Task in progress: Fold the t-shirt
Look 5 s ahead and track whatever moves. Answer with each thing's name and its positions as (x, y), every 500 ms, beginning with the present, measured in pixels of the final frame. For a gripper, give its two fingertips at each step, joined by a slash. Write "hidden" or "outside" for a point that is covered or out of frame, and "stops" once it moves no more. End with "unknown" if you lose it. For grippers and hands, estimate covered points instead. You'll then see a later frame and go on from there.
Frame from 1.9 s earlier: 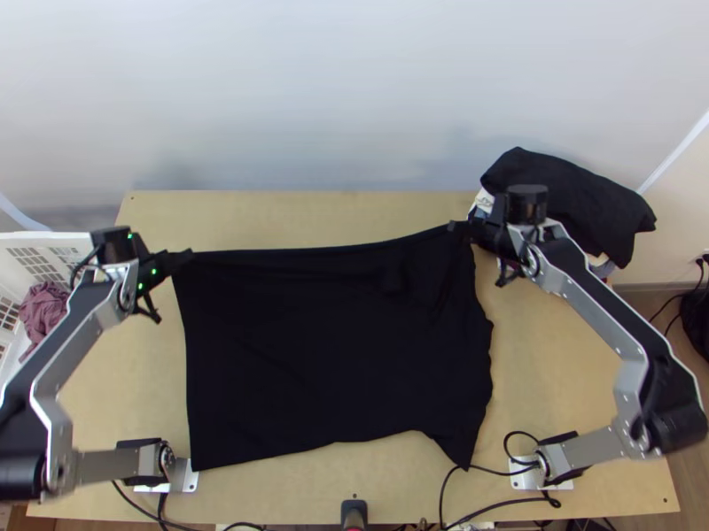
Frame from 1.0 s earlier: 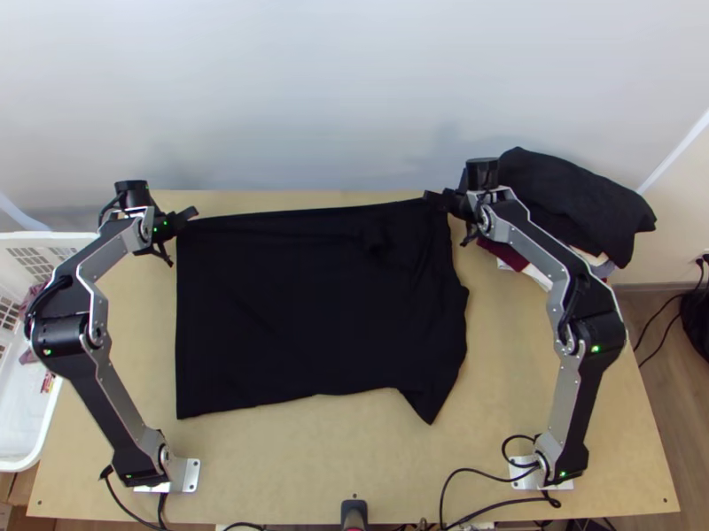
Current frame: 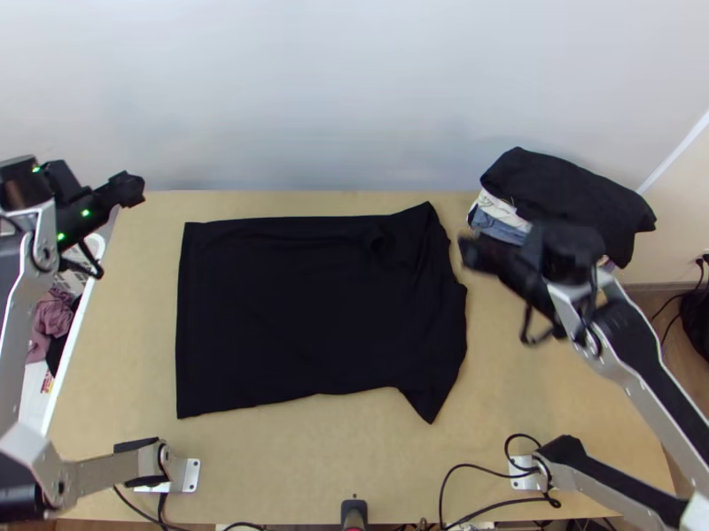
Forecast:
black t-shirt: (319, 308) (319, 308) (319, 308) (319, 308) (319, 308) (319, 308) (319, 308) (322, 302) (327, 293) (331, 284) (323, 252)
robot's left gripper: (131, 185)/(131, 185) (128, 207)/(128, 207) (123, 214)/(123, 214) (120, 219)/(120, 219) (134, 252)/(134, 252) (151, 375)/(151, 375) (181, 408)/(181, 408) (184, 412)/(184, 412) (189, 395)/(189, 395) (169, 324)/(169, 324) (117, 223)/(117, 223)
robot's right gripper: (478, 240)/(478, 240) (481, 342)/(481, 342) (476, 361)/(476, 361) (469, 353)/(469, 353) (454, 348)/(454, 348) (455, 345)/(455, 345) (455, 344)/(455, 344) (456, 344)/(456, 344) (467, 337)/(467, 337) (489, 305)/(489, 305) (511, 216)/(511, 216)

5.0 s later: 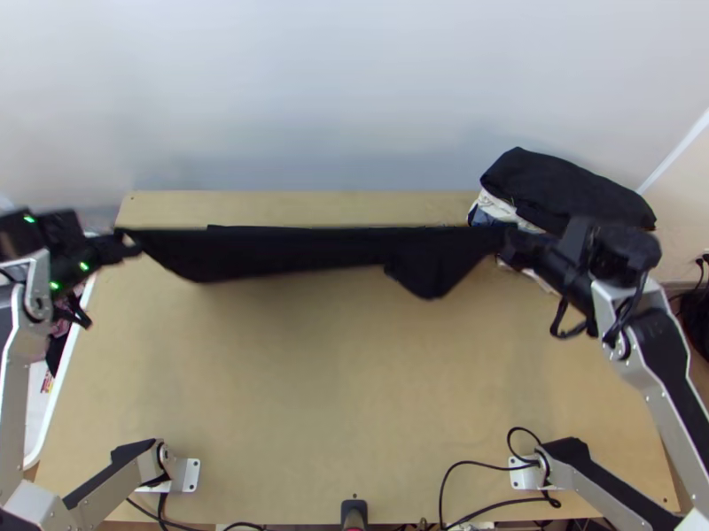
black t-shirt: (323, 252) (300, 187) (320, 217) (339, 246) (350, 293) (333, 382) (338, 371) (338, 363) (336, 352) (333, 340) (330, 330)
robot's left gripper: (117, 223)/(117, 223) (36, 125)/(36, 125) outside outside outside (103, 302)/(103, 302) (132, 293)/(132, 293) (154, 281)/(154, 281) (164, 266)/(164, 266) (174, 253)/(174, 253) (181, 244)/(181, 244)
robot's right gripper: (511, 216)/(511, 216) (532, 84)/(532, 84) outside outside outside (555, 282)/(555, 282) (518, 270)/(518, 270) (485, 248)/(485, 248) (460, 231)/(460, 231) (443, 217)/(443, 217) (434, 208)/(434, 208)

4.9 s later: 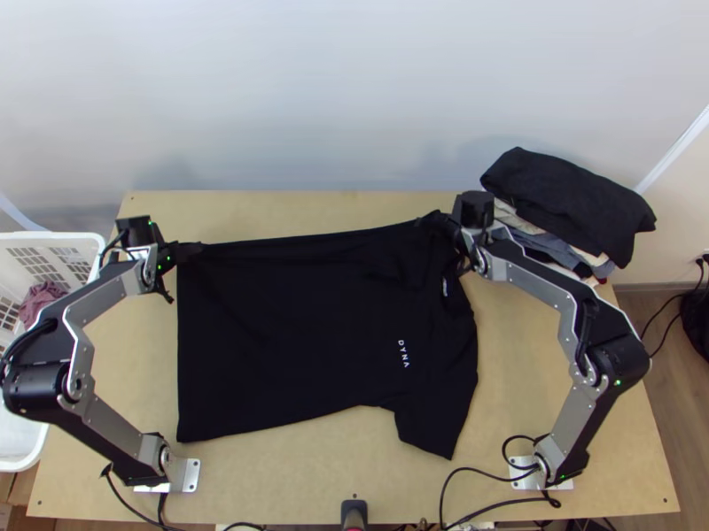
black t-shirt: (330, 330) (330, 330) (330, 331) (331, 335) (332, 340) stops
robot's left gripper: (179, 246)/(179, 246) (186, 250)/(186, 250) (177, 259)/(177, 259) (179, 275)/(179, 275) (182, 297)/(182, 297) (189, 321)/(189, 321) (171, 317)/(171, 317) (167, 312)/(167, 312) (168, 320)/(168, 320) (168, 322)/(168, 322) (164, 378)/(164, 378)
robot's right gripper: (435, 210)/(435, 210) (434, 207)/(434, 207) (438, 214)/(438, 214) (446, 227)/(446, 227) (449, 249)/(449, 249) (452, 276)/(452, 276) (470, 280)/(470, 280) (480, 354)/(480, 354) (470, 377)/(470, 377) (469, 384)/(469, 384) (467, 382)/(467, 382)

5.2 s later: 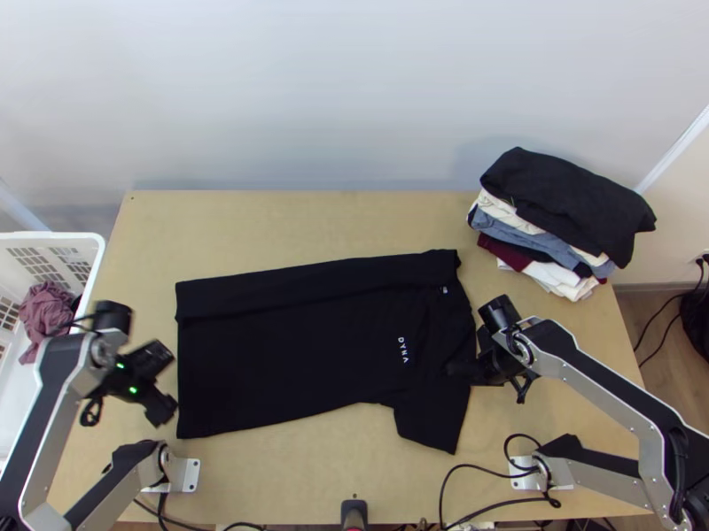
black t-shirt: (332, 344) (332, 344) (332, 344) (332, 343) (334, 337) (336, 334) (332, 321) (324, 307) (319, 296) stops
robot's left gripper: (164, 398)/(164, 398) (178, 428)/(178, 428) (184, 432)/(184, 432) (186, 421)/(186, 421) (169, 394)/(169, 394) (180, 378)/(180, 378) (174, 340)/(174, 340) (173, 308)/(173, 308) (176, 290)/(176, 290) (185, 278)/(185, 278) (160, 295)/(160, 295)
robot's right gripper: (466, 380)/(466, 380) (465, 380)/(465, 380) (465, 380)/(465, 380) (466, 377)/(466, 377) (479, 370)/(479, 370) (466, 352)/(466, 352) (456, 327)/(456, 327) (449, 280)/(449, 280) (437, 244)/(437, 244) (438, 231)/(438, 231) (445, 194)/(445, 194)

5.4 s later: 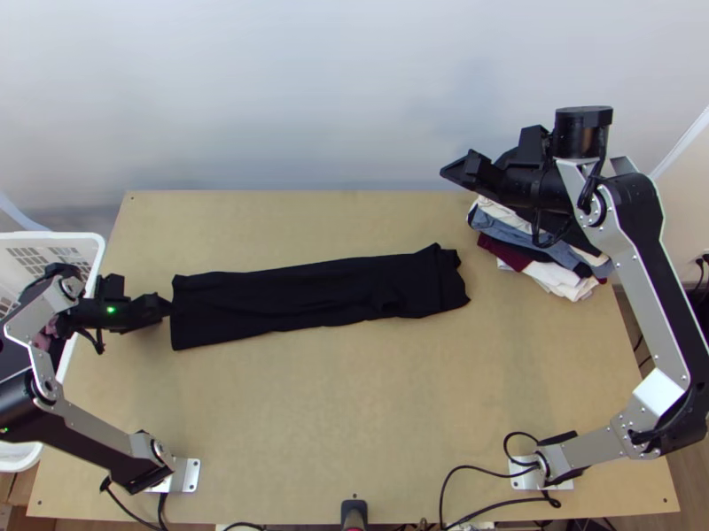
black t-shirt: (319, 294) (319, 294) (320, 293) (237, 302) (255, 294) (289, 289) (300, 286) (311, 289) stops
robot's left gripper: (173, 312)/(173, 312) (200, 308)/(200, 308) (211, 304)/(211, 304) (132, 313)/(132, 313) (180, 277)/(180, 277) (261, 269)/(261, 269) (308, 262)/(308, 262) (342, 273)/(342, 273) (352, 256)/(352, 256) (267, 244)/(267, 244) (232, 283)/(232, 283)
robot's right gripper: (455, 174)/(455, 174) (454, 175)/(454, 175) (454, 175)/(454, 175) (454, 175)/(454, 175) (458, 176)/(458, 176) (483, 183)/(483, 183) (504, 203)/(504, 203) (504, 218)/(504, 218) (462, 257)/(462, 257) (409, 276)/(409, 276) (378, 267)/(378, 267)

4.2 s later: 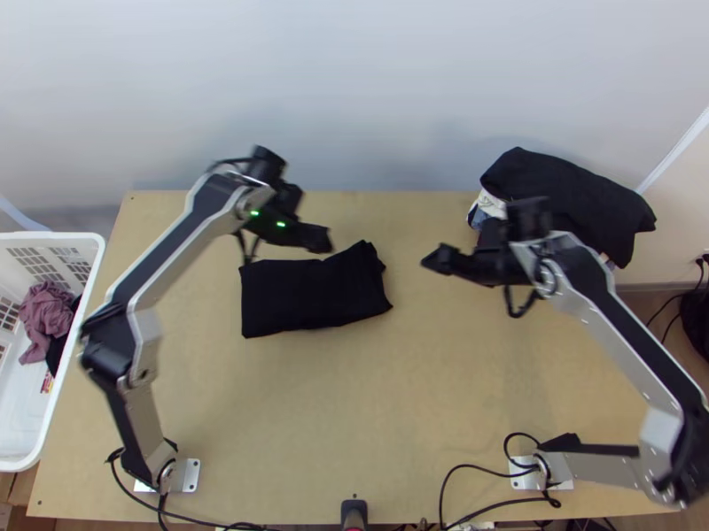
black t-shirt: (316, 291) (316, 291) (316, 291) (316, 291) (314, 291) (305, 292) (309, 286) (368, 240) (471, 149) (523, 100) (545, 103)
robot's left gripper: (320, 247)/(320, 247) (247, 268)/(247, 268) (220, 285)/(220, 285) (207, 288)/(207, 288) (200, 293)/(200, 293) (186, 298)/(186, 298) (181, 301)/(181, 301) (183, 301)/(183, 301) (187, 300)/(187, 300) stops
robot's right gripper: (434, 264)/(434, 264) (393, 277)/(393, 277) (368, 268)/(368, 268) (373, 275)/(373, 275) (374, 276)/(374, 276) (343, 285)/(343, 285) (333, 290)/(333, 290) (366, 225)/(366, 225) (470, 123)/(470, 123) (530, 65)/(530, 65) (560, 74)/(560, 74)

